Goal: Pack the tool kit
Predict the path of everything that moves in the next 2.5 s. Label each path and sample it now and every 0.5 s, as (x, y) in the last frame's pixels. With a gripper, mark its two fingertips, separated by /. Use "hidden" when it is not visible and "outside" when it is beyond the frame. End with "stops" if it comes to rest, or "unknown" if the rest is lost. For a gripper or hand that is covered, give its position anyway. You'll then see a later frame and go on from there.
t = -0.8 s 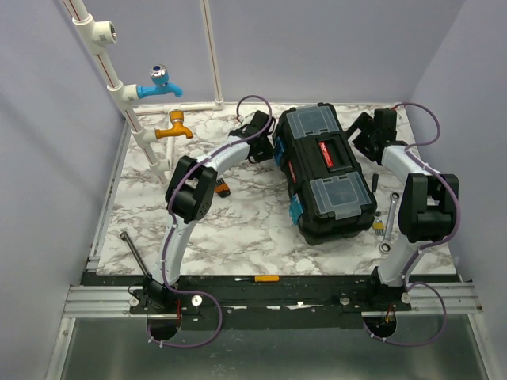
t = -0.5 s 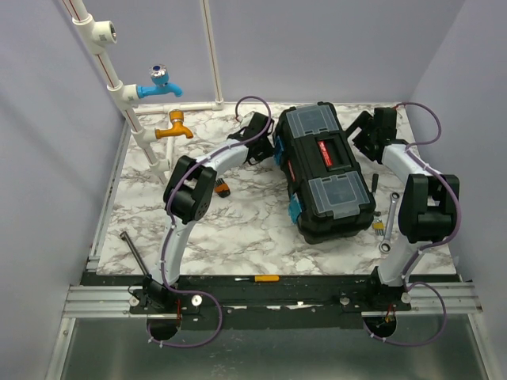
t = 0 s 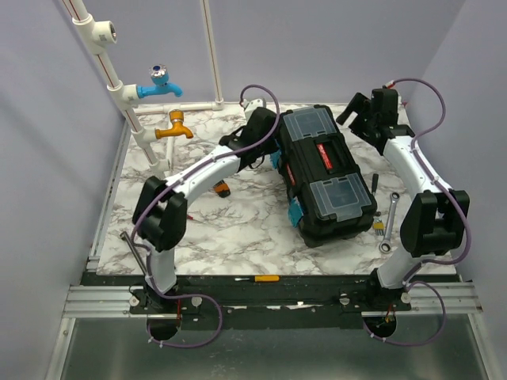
black toolbox with blue latches: (324, 175) (323, 175) (318, 175) (315, 175) stops
robot's left gripper: (270, 145)/(273, 144) (229, 153)/(245, 151) (193, 188)/(220, 186) (169, 190)/(196, 184) (160, 195)/(188, 191) (161, 172)/(188, 172)
robot's right gripper: (340, 119)/(361, 133) (366, 137)/(389, 152) (350, 151)/(371, 166) (352, 147)/(374, 159) (358, 169)/(383, 177) (354, 163)/(379, 170)

